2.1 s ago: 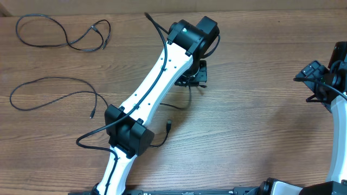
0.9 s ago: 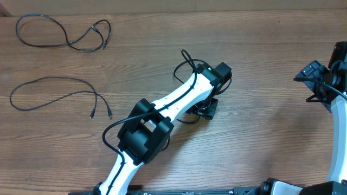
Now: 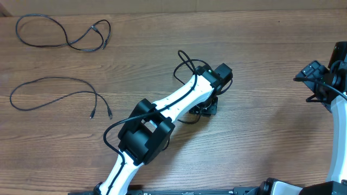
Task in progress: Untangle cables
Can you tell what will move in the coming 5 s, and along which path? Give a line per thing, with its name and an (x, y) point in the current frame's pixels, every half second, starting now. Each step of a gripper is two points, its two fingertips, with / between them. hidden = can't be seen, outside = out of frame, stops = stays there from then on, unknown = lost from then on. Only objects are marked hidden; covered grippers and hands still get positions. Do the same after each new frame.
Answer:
black cable with large USB plug: (178, 106) (178, 106) (179, 106) (197, 101) (190, 87) (174, 80) (152, 73) (138, 67) (159, 75) (166, 84) (172, 91)
robot's left gripper: (195, 113)/(202, 115) (198, 115)/(201, 116) (197, 119)/(198, 119) (218, 86)/(219, 86) (214, 60)/(214, 60) (179, 42)/(179, 42) (152, 28)/(152, 28) (134, 22)/(134, 21) (162, 32)/(162, 32) (184, 57)/(184, 57) (196, 65)/(196, 65)

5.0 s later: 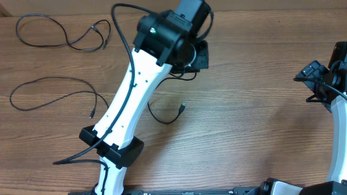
black cable with large USB plug: (172, 91) (198, 85) (190, 66) (182, 48) (167, 56) (160, 44) (133, 54) (96, 79) (126, 91) (123, 104) (115, 117)
robot's left gripper: (197, 66)/(197, 66) (222, 57)/(222, 57) (209, 6)/(209, 6) outside (191, 20)/(191, 20) (172, 1)/(172, 1) (168, 25)/(169, 25) (129, 34)/(129, 34) (115, 60)/(115, 60) (121, 97)/(121, 97) (121, 100)/(121, 100)

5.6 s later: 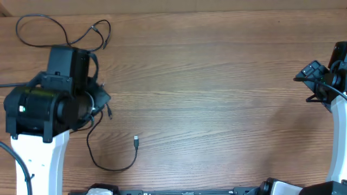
black cable with large USB plug: (106, 132) (109, 129) (111, 125) (103, 128) (77, 138) (58, 147) (51, 153) (51, 153) (49, 153) stops
robot's left gripper: (95, 104)/(95, 103) (106, 99)/(106, 99) (124, 102)/(124, 102) (94, 102)/(95, 101) (49, 106)/(49, 106) (8, 118)/(8, 117) (18, 131)/(18, 131) (19, 138)/(19, 138) (17, 137)/(17, 137) (42, 127)/(42, 127) (54, 115)/(58, 102)

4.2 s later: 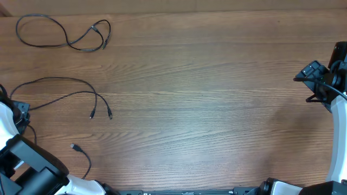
robot's left gripper: (23, 125)/(23, 125) (52, 125)/(52, 125) (57, 114)/(60, 101) (55, 130)/(64, 104) (29, 132)/(43, 108) (32, 99)/(32, 99) (49, 101)/(49, 101) (55, 107)/(55, 107) (50, 99)/(50, 99) (36, 71)/(36, 71) (79, 71)/(83, 67)

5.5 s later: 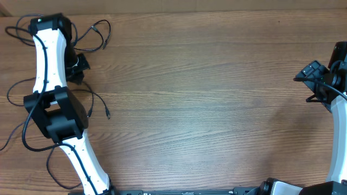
robot's left gripper: (79, 84)/(80, 84) (86, 103)/(86, 103) (97, 100)/(97, 100) (98, 90)/(98, 90) (90, 56)/(101, 47) (134, 53)/(162, 48) (147, 59)/(179, 60) (144, 59)/(177, 59) stops
robot's right gripper: (306, 76)/(329, 98) (306, 76)/(329, 98) (306, 76)/(329, 98) (306, 76)/(329, 98) (306, 76)/(329, 98) (309, 66)/(331, 88) (275, 74)/(294, 95) (248, 90)/(272, 103) (246, 93)/(271, 105) (249, 86)/(276, 94) (248, 94)/(277, 89)

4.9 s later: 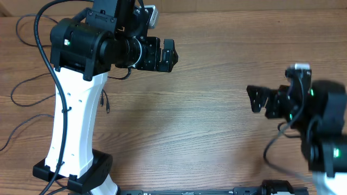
robot's right gripper: (250, 89)/(278, 87) (239, 117)/(267, 106) (242, 113)/(270, 104) (247, 111)/(275, 106) (247, 111)/(274, 107) (246, 111)/(275, 106) stops

